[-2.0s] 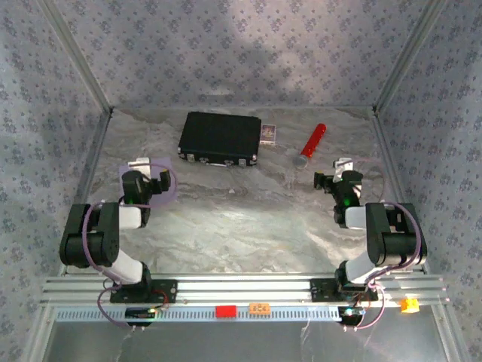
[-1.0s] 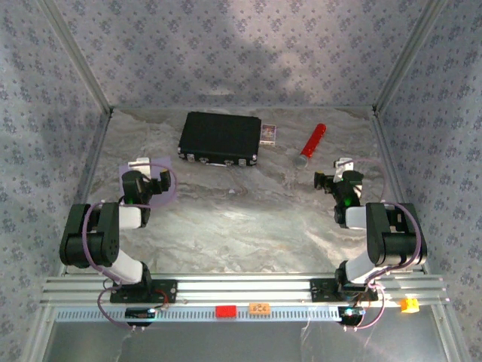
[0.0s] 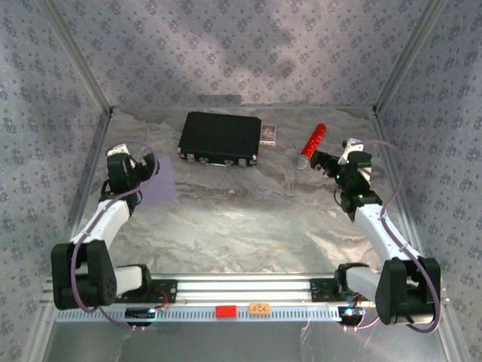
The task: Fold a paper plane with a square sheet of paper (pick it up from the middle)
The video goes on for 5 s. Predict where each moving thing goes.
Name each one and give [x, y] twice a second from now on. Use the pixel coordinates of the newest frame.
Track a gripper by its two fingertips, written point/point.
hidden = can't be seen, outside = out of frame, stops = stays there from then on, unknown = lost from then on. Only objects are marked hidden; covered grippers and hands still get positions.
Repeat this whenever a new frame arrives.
purple paper sheet: [147, 184] [147, 184] [147, 184] [174, 192] [204, 213] [209, 218] [213, 218] [223, 217] [233, 216] stops
robot's left gripper: [126, 170]/[150, 159] [147, 177]/[165, 164] [150, 184]/[167, 170] [177, 193]/[195, 181] [209, 214]/[230, 205] [196, 205]/[219, 200] [198, 212]/[220, 208] [217, 212]/[239, 207] [218, 210]/[241, 209] [221, 214]/[246, 213] [221, 213]/[246, 213]
robot's right gripper: [317, 152]/[342, 159] [288, 167]/[306, 175] [279, 174]/[298, 182] [282, 178]/[302, 187] [290, 174]/[309, 185] [285, 175]/[302, 185] [281, 176]/[299, 186] [292, 177]/[310, 190] [287, 180]/[305, 192] [285, 188]/[304, 201] [285, 190]/[304, 202]

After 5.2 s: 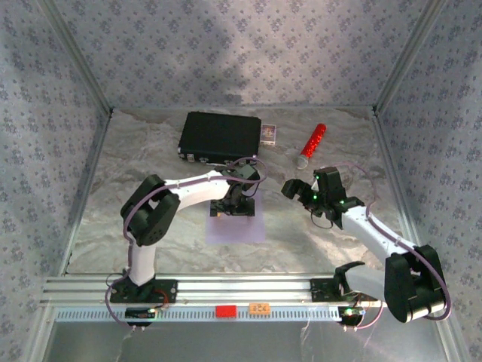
purple paper sheet: [235, 216] [235, 216] [235, 216] [235, 216] [235, 216] [235, 216] [236, 216] [237, 215] [247, 209] [258, 200] [263, 205]
robot's left gripper: [221, 214]/[246, 214] [220, 215]/[245, 215] [221, 215]/[245, 215] [220, 214]/[245, 215] [221, 214]/[247, 214] [221, 216]/[247, 217] [224, 216]/[247, 216] [228, 216]/[240, 216] [239, 206]/[250, 205] [254, 201]/[260, 196] [256, 207]/[262, 202]
robot's right gripper: [285, 190]/[304, 202] [285, 190]/[304, 202] [285, 190]/[304, 202] [286, 189]/[305, 201] [286, 189]/[305, 201] [286, 189]/[305, 202] [286, 189]/[305, 202] [288, 188]/[307, 202] [297, 184]/[315, 199] [300, 185]/[318, 200] [289, 186]/[304, 197]

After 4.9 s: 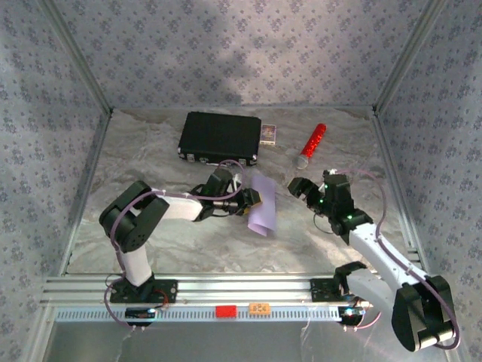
robot's left gripper: [256, 206]/[262, 201] [255, 209]/[262, 204] [251, 209]/[264, 204] [244, 209]/[256, 207] [240, 208]/[252, 207] [240, 208]/[254, 208] [240, 208]/[255, 210] [240, 208]/[255, 209] [240, 208]/[257, 209] [225, 190]/[248, 188] [241, 208]/[252, 203]
robot's right gripper: [291, 184]/[307, 196] [287, 187]/[301, 197] [283, 189]/[297, 198] [281, 190]/[296, 199] [281, 189]/[295, 199] [280, 190]/[295, 200] [278, 196]/[288, 202] [265, 203]/[266, 205] [265, 209]/[266, 210] stops

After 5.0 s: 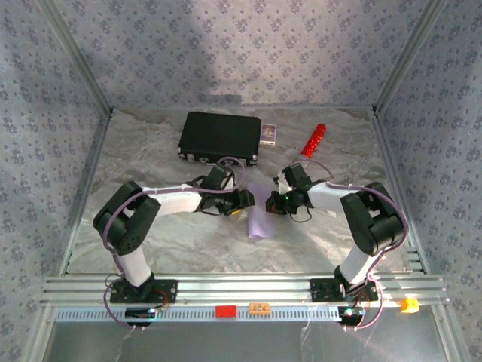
robot's right gripper: [266, 210]/[267, 210] [266, 210]/[267, 210] [265, 210]/[267, 210] [274, 190]/[277, 192] [284, 195]/[287, 197] stops

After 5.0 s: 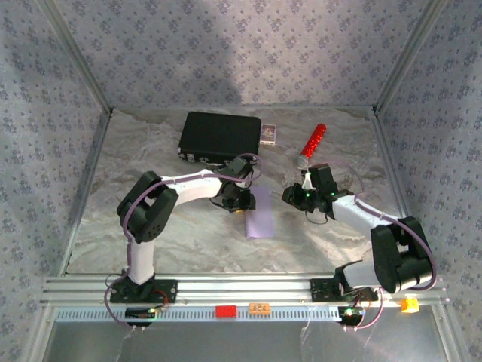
robot's left gripper: [242, 210]/[250, 209] [242, 210]/[250, 209] [242, 210]/[250, 209] [242, 210]/[250, 209] [242, 210]/[250, 209] [242, 210]/[250, 209] [236, 205]/[247, 204] [252, 192]/[252, 192] [254, 202]/[254, 202] [248, 208]/[248, 208] [248, 200]/[248, 200]
robot's right gripper: [283, 197]/[287, 199] [281, 198]/[285, 200] [276, 202]/[278, 203] [262, 206]/[263, 206] [262, 208]/[263, 209] stops

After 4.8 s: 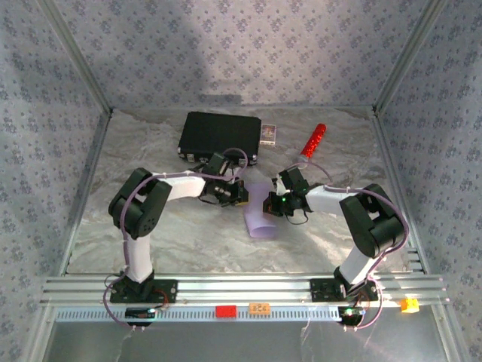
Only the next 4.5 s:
robot's left gripper: [248, 202]/[248, 202] [247, 201]/[247, 201] [249, 196]/[249, 196] [245, 192]/[245, 192] [244, 188]/[244, 188] [242, 185]/[242, 185] [237, 180]/[237, 180] [246, 195]/[246, 195] [253, 209]/[253, 209] [247, 216]/[247, 216]

